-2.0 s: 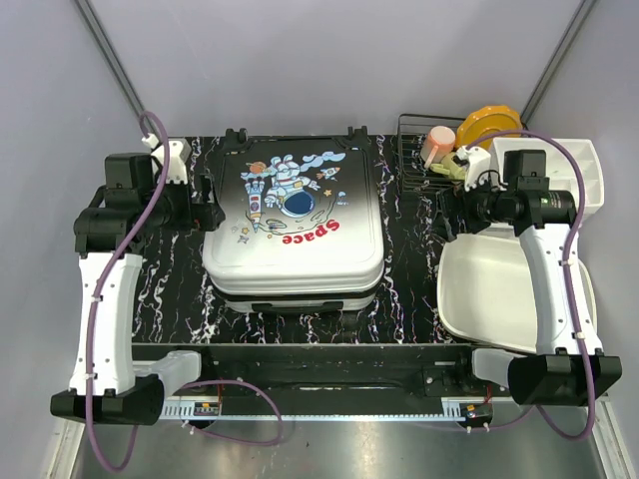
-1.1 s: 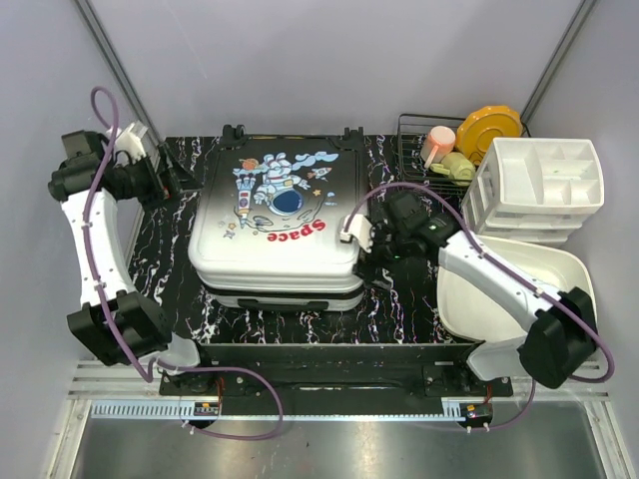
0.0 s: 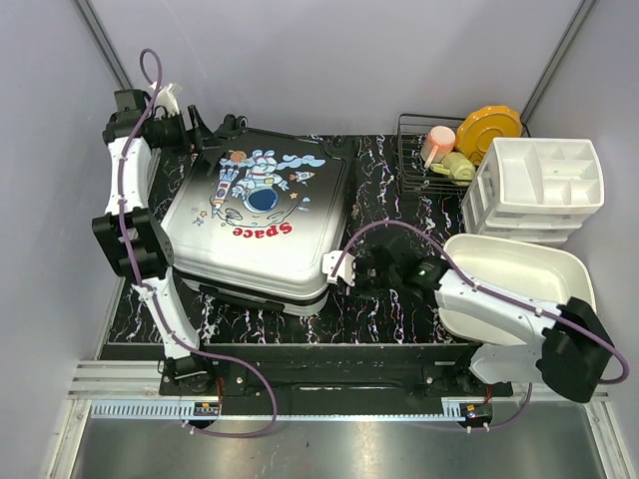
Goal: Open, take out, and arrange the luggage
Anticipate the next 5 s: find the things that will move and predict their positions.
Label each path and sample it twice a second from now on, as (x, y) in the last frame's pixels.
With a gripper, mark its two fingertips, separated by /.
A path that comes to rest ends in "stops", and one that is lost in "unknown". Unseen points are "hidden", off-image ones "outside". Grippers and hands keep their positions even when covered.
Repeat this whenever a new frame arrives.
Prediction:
space-print suitcase: (260, 218) (239, 211) (233, 210) (233, 210) (233, 210) (233, 210) (233, 210) (238, 199) (242, 193) stops
robot's left gripper: (207, 149)/(224, 144) (155, 156)/(184, 149) (169, 218)/(194, 209) (177, 225)/(199, 216) (179, 226)/(200, 215) (172, 228)/(188, 213) (158, 261)/(165, 236) (167, 236)/(177, 213) (162, 209)/(173, 189) (154, 211)/(160, 191) (155, 254)/(160, 240)
robot's right gripper: (344, 290)/(345, 277) (292, 295)/(292, 286) (314, 236)/(323, 217) (333, 239)/(341, 226) (323, 229)/(326, 224) (323, 226)/(326, 221) (326, 222)/(326, 222) (323, 229)/(323, 229) (344, 214)/(344, 214) (345, 201)/(345, 201) (345, 201)/(345, 201)

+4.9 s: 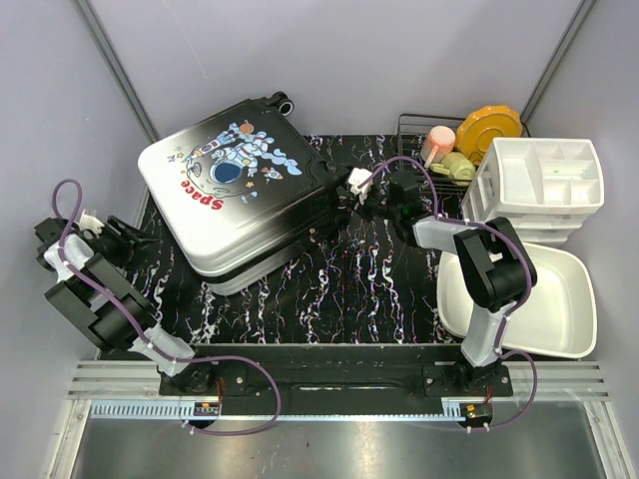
space-print suitcase: (243, 193) (243, 193) (248, 185) (251, 183) (255, 181) (257, 181) (257, 181) (253, 185) (250, 188) (250, 181) (250, 174)
robot's left gripper: (152, 252)/(158, 238) (176, 252)/(181, 244) (182, 237)/(183, 235) (182, 231)/(184, 229) (185, 224)/(187, 222) (151, 207)/(173, 191) (153, 196)/(175, 185) (194, 223)/(214, 229) (191, 244)/(211, 243) (176, 212)/(200, 210) (181, 206)/(206, 209)
robot's right gripper: (345, 201)/(345, 201) (345, 201)/(345, 201) (347, 196)/(347, 196) (335, 176)/(335, 176) (327, 165)/(327, 164) (340, 178)/(351, 171) (343, 203)/(354, 202) (342, 213)/(350, 214) (321, 278)/(327, 279) (341, 222)/(354, 217) (348, 148)/(369, 131)

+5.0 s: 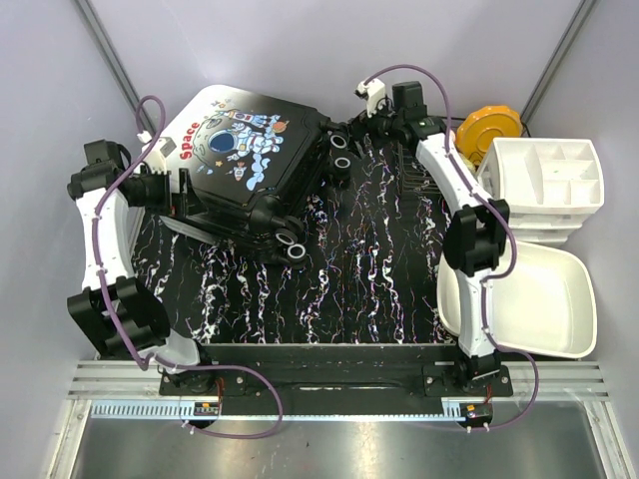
robot's left gripper: (182, 206)/(207, 209) (194, 223)/(216, 224) (191, 220)/(213, 218) (187, 207)/(208, 202) (180, 192)/(204, 186) (196, 189)/(223, 208) (211, 210)/(235, 226) (214, 217)/(237, 231) (224, 221)/(245, 239) (266, 232)/(272, 267) (278, 233)/(277, 261)
robot's right gripper: (347, 150)/(368, 132) (342, 149)/(359, 129) (336, 145)/(343, 133) (346, 162)/(355, 151) (358, 177)/(382, 160) (334, 232)/(352, 213) (306, 247)/(319, 233) (298, 233)/(304, 226) (308, 231)/(308, 231) (324, 216)/(324, 216) (339, 203)/(339, 203)

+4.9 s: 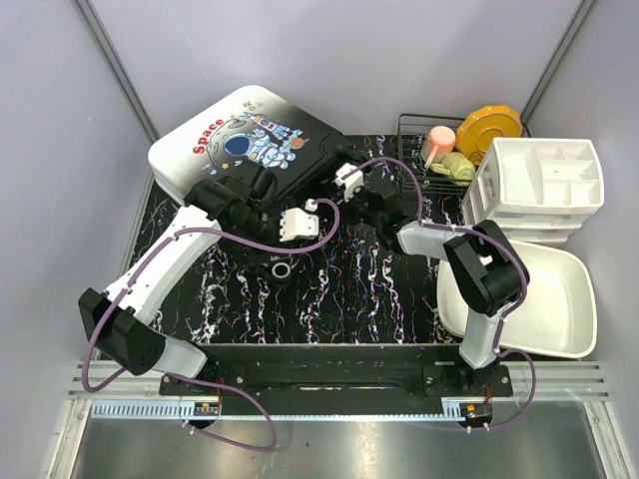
robot's left gripper: (278, 232)/(277, 261) (279, 241)/(278, 259) (280, 242)/(279, 255) (283, 241)/(281, 261) (247, 208)/(259, 234) (181, 196)/(209, 206) (187, 212)/(214, 212) (186, 222)/(213, 218) (187, 225)/(213, 220) (187, 225)/(212, 218) (176, 213)/(193, 197)
robot's right gripper: (339, 203)/(339, 203) (358, 179)/(358, 179) (353, 163)/(353, 163) (336, 159)/(338, 156) (362, 158)/(377, 141) (382, 183)/(398, 162) (359, 158)/(378, 135) (349, 183)/(368, 161) (343, 181)/(361, 161) (349, 178)/(363, 164) (351, 181)/(362, 172)

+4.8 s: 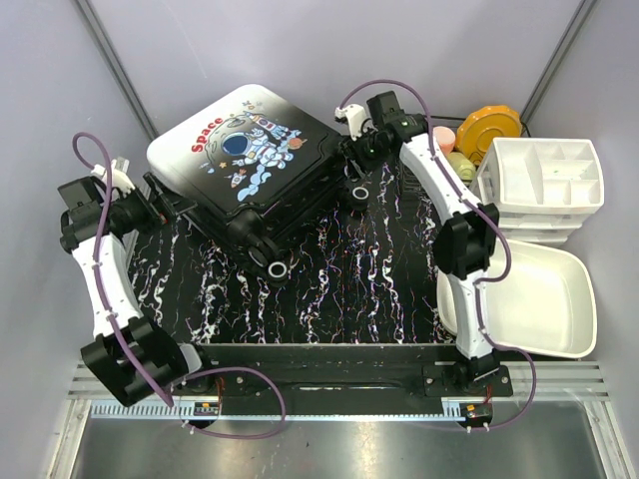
space-print suitcase: (256, 180) (263, 194) (266, 193) (269, 191) (264, 187) (256, 182) stops
robot's left gripper: (175, 218)/(195, 203) (180, 189)/(195, 172) (194, 148)/(211, 137) (177, 196)/(207, 201) (218, 246)/(232, 248) (198, 216)/(214, 215) (196, 217)/(215, 217) (197, 222)/(217, 221) (194, 223)/(212, 219) stops
robot's right gripper: (352, 178)/(362, 169) (338, 239)/(358, 226) (372, 230)/(390, 209) (361, 242)/(369, 226) (328, 249)/(337, 234) (335, 238)/(345, 220) (345, 236)/(356, 217) (331, 234)/(343, 215) (343, 219)/(343, 219) (337, 240)/(342, 219) (331, 238)/(335, 222)

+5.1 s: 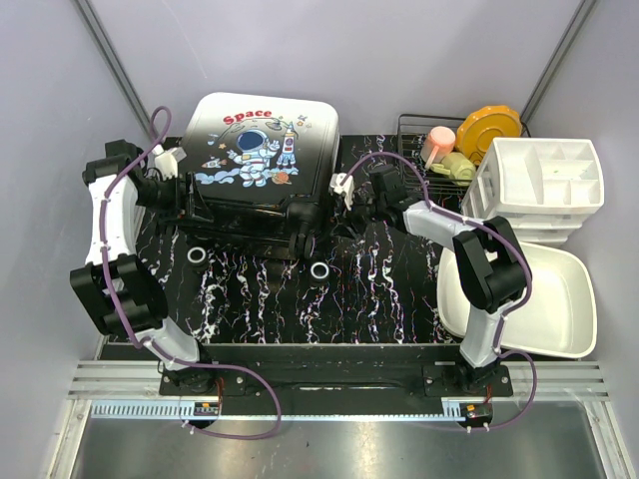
space-print suitcase: (257, 181) (257, 178) (263, 174) (265, 173) (255, 173) (253, 173) (248, 178) (245, 183) (245, 188) (249, 194) (249, 194)
robot's left gripper: (194, 222)/(212, 218) (188, 214)/(206, 210) (181, 204)/(200, 200) (228, 216)/(253, 229) (259, 231)/(287, 247) (249, 240)/(272, 250) (247, 245)/(261, 254) (226, 253)/(240, 263) (201, 253)/(213, 264) (181, 253)/(193, 267) (182, 257)/(194, 270)
robot's right gripper: (330, 234)/(333, 223) (322, 239)/(322, 239) (322, 242)/(322, 242) (327, 235)/(327, 235) (301, 245)/(301, 245) (299, 246)/(299, 246) (295, 253)/(295, 253) (334, 212)/(334, 212) (358, 193)/(358, 193) (358, 225)/(358, 225) (362, 199)/(362, 199)

